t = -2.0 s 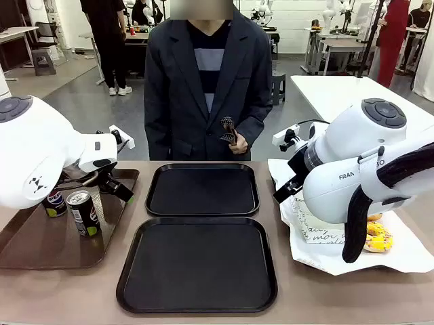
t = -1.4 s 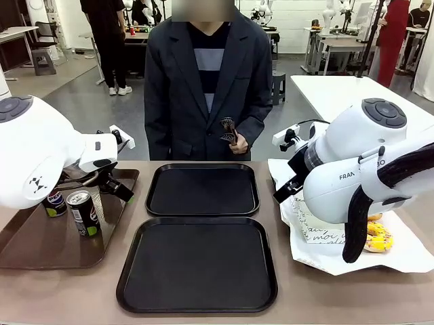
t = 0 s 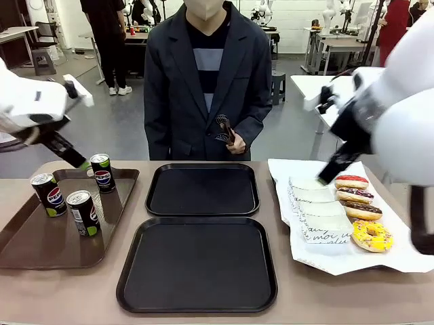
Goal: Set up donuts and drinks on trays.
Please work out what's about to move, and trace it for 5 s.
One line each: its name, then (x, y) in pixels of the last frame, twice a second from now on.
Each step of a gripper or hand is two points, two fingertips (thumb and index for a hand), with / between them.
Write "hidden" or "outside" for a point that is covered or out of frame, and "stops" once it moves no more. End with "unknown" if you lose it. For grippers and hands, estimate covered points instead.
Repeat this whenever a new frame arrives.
metal tongs: (227, 132) (227, 132) (227, 132) (227, 133) (227, 133) (250, 128) (337, 130) (383, 149) (378, 152) (353, 135) (324, 132)
red glazed donut: (351, 183) (351, 183) (351, 183) (351, 183) (351, 183) (351, 183) (351, 183) (351, 183) (349, 175) (340, 142) (324, 127)
hand on the left: outside outside outside outside outside outside outside outside outside (209, 133)/(212, 139) (268, 163)/(268, 171)
hand on the right: (232, 131)/(227, 146) (232, 131)/(226, 146) (232, 131)/(226, 146) (231, 131)/(225, 148) (232, 132)/(226, 148) (255, 129)/(254, 142) (338, 124)/(349, 134) (382, 140)/(390, 152) (377, 144)/(384, 157) (359, 128)/(361, 138) (324, 133)/(327, 141)
robot's left gripper: (82, 166)/(60, 145) (70, 165)/(48, 144) (41, 145)/(28, 150) (3, 135)/outside outside outside outside outside outside outside (23, 159)/outside
robot's right gripper: (348, 159)/(324, 182) (371, 156)/(346, 183) (414, 162)/(393, 159) outside outside outside outside stops

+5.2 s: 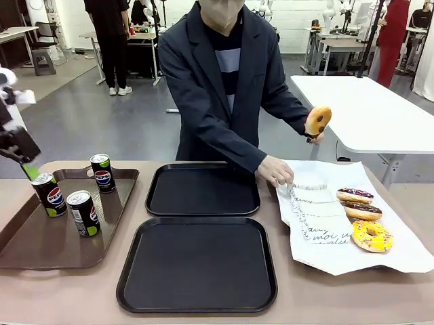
black Pepsi can: (83, 213) (83, 213) (83, 213) (83, 213) (83, 213) (83, 213) (83, 213) (83, 214) (81, 211) (81, 193) (84, 185)
metal tongs: (313, 131) (281, 125) (244, 133) (229, 138) (258, 118) (256, 118) (244, 118) (230, 117) (231, 117) (240, 120) (255, 119)
red glazed donut: (318, 121) (270, 112) (214, 126) (198, 143) (214, 163) (233, 192) stops
white printed paper holder: (308, 183) (214, 150) (196, 153) (198, 153) (216, 171) (232, 196) stops
hand on the left: (292, 175)/(291, 183) (202, 144)/(201, 156) (183, 140)/(182, 152) (184, 140)/(184, 149) (199, 161)/(202, 171) (207, 179)/(209, 190) (178, 151)/(172, 155) outside outside outside outside
hand on the right: (310, 135)/(313, 142) (287, 129)/(284, 139) (254, 129)/(251, 139) (244, 132)/(239, 141) (253, 119)/(252, 133) (249, 117)/(248, 132) (237, 118)/(236, 134) (224, 118)/(222, 134) (225, 117)/(223, 133) (233, 120)/(232, 136) (247, 119)/(247, 133)
robot's left gripper: (34, 178)/outside (68, 182)/(31, 184) (89, 186)/(54, 189) (86, 184)/(50, 188) (91, 189)/(56, 192) (103, 200)/(68, 200) (100, 210)/(65, 209) (87, 213)/(76, 213) (86, 212)/(78, 212) (90, 185)/(67, 185) (85, 185)/(61, 185)

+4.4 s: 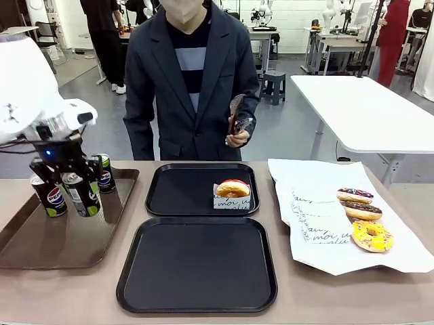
black Pepsi can: (81, 195) (84, 187) (87, 179) (131, 170) (146, 183) (107, 205) (72, 219) (105, 198) (138, 178) (156, 178) (159, 183)
metal tongs: (237, 120) (252, 120) (267, 119) (272, 120) (305, 124) (352, 143) (383, 157) (338, 136) (293, 115) (247, 109) (238, 114)
dark purple sprinkled donut: (355, 197) (355, 197) (355, 197) (355, 197) (355, 197) (355, 197) (346, 190) (304, 154) (262, 118) (216, 109) (205, 123)
white printed paper holder: (314, 200) (314, 200) (314, 200) (314, 198) (234, 162) (202, 143) (190, 132) (197, 135) (204, 137) (208, 137) (206, 134)
hand on the left: outside outside (294, 172)/(290, 181) (298, 190)/(292, 198) (222, 152)/(220, 164) (191, 132)/(189, 144) (181, 122)/(178, 132) (186, 124)/(184, 134) (192, 126)/(191, 136) (195, 126)/(195, 135) (193, 124)/(193, 131)
hand on the right: (231, 120)/(229, 136) (244, 119)/(244, 134) (258, 118)/(260, 131) (263, 117)/(264, 130) (300, 123)/(304, 135) (350, 138)/(358, 151) (384, 147)/(392, 162) (342, 128)/(347, 141) (301, 110)/(301, 121) (255, 105)/(254, 114) (247, 109)/(244, 118)
robot's left gripper: (93, 190)/(70, 191) (85, 184)/(60, 184) (100, 176)/(77, 176) (146, 167)/(127, 165) (164, 179)/(146, 177) (101, 218)/(79, 211) (81, 220)/(58, 214) (125, 185)/(104, 182) (156, 163)/(137, 163) (165, 176)/(147, 176) (169, 182)/(152, 182)

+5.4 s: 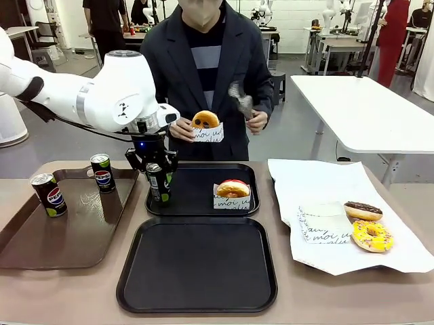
black Pepsi can: (159, 183) (117, 197) (92, 205) (104, 197) (126, 188) (149, 184) (162, 185) (166, 186) stops
metal tongs: (245, 107) (258, 113) (265, 116) (259, 116) (249, 114) (234, 111) (244, 114) (297, 126) (374, 159) (397, 181) (392, 178)
dark purple sprinkled donut: (205, 124) (228, 163) (242, 254) (242, 277) stops
white printed paper holder: (207, 132) (230, 180) (242, 264) (243, 283) stops
hand on the left: (193, 123)/(193, 131) (210, 163)/(210, 178) (222, 245)/(220, 264) (202, 192)/(198, 204) (186, 138)/(181, 144) outside outside outside outside outside outside
hand on the right: (252, 112)/(247, 123) (254, 114)/(252, 127) (256, 114)/(259, 127) (251, 116)/(253, 129) (242, 116)/(241, 130) (228, 113)/(228, 129) (238, 118)/(240, 131) (298, 127)/(304, 137) (376, 141)/(393, 154) (397, 169)/(410, 186) (392, 165)/(403, 180)
robot's left gripper: (168, 181)/(151, 180) (139, 191)/(121, 186) (98, 209)/(80, 199) (110, 203)/(91, 194) (138, 185)/(120, 180) (161, 181)/(143, 179) (175, 180)/(152, 178) (179, 179)/(151, 176) (171, 181)/(141, 176) (157, 191)/(125, 184) (155, 189)/(124, 182)

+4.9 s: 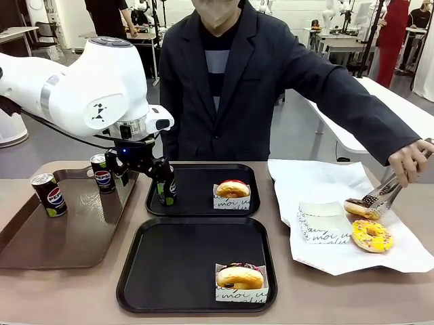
metal tongs: (395, 181) (383, 162) (335, 142) (294, 147) (284, 143) (283, 140) (281, 137) (273, 133) (255, 129) (238, 124) (228, 125)
chocolate glazed donut: (363, 209) (357, 185) (329, 148) (305, 147) (295, 140) (294, 134) (293, 129) (279, 125) (245, 125) (212, 125) (196, 131)
white printed paper holder: (321, 214) (321, 214) (321, 214) (321, 214) (319, 210) (308, 193) (298, 175) (278, 162) (243, 154) (208, 147) (194, 144)
hand on the left: outside outside outside outside (206, 138)/(204, 144) (233, 145)/(231, 156) (260, 153)/(258, 167) (263, 154)/(261, 169) (231, 143)/(228, 156) (198, 133)/(194, 144) (184, 128)/(181, 139)
hand on the right: (394, 169)/(405, 186) (383, 150)/(397, 156) (332, 134)/(338, 144) (287, 140)/(287, 151) (280, 137)/(280, 147) (278, 134)/(278, 144) (277, 131)/(277, 142) (270, 127)/(271, 138) (257, 122)/(257, 133) (243, 118)/(243, 127) (236, 116)/(235, 126)
robot's left gripper: (158, 191)/(127, 184) (114, 160)/(79, 160) (59, 150)/(23, 156) (54, 166)/(21, 172) (53, 164)/(20, 170) (54, 172)/(22, 176) (58, 181)/(26, 184) (59, 187)/(28, 188) (61, 189)/(30, 191) (52, 195)/(46, 195) (53, 194)/(45, 194)

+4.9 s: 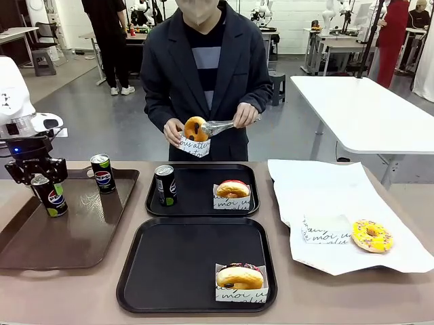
black Pepsi can: (50, 195) (42, 188) (22, 193) (30, 194) (38, 195) (85, 215) (123, 234) (133, 245) (88, 237) (56, 229) (58, 228)
metal tongs: (229, 125) (228, 126) (239, 114) (248, 117) (256, 121) (264, 122) (264, 121) (254, 120) (243, 118) (235, 118) (234, 118)
chocolate glazed donut: (197, 130) (194, 135) (193, 133) (210, 160) (226, 187) (238, 231) (241, 242) stops
white printed paper holder: (194, 144) (195, 144) (194, 140) (210, 169) (226, 197) (236, 237) (239, 247) stops
hand on the left: (184, 129)/(181, 139) (184, 128)/(181, 139) (182, 127)/(180, 137) (194, 155)/(193, 168) (206, 184)/(207, 200) (217, 222)/(219, 242) (220, 230)/(221, 255) (198, 167)/(199, 180) outside outside outside
hand on the right: (236, 116)/(235, 126) (234, 116)/(235, 127) (245, 120)/(237, 132) (248, 121)/(245, 133) (251, 122)/(252, 134) (256, 122)/(259, 134) (255, 120)/(258, 132) (247, 119)/(247, 134) (236, 119)/(236, 135) (229, 119)/(229, 135) (228, 118)/(228, 135)
robot's left gripper: (55, 194)/(43, 195) (52, 186)/(32, 186) (31, 190)/(8, 190) (31, 192)/(8, 191) (35, 193)/(12, 191) (91, 214)/(75, 205) (129, 241)/(119, 228) (140, 245)/(132, 233) (66, 237)/(63, 222) (50, 234)/(47, 219) (48, 236)/(45, 220)

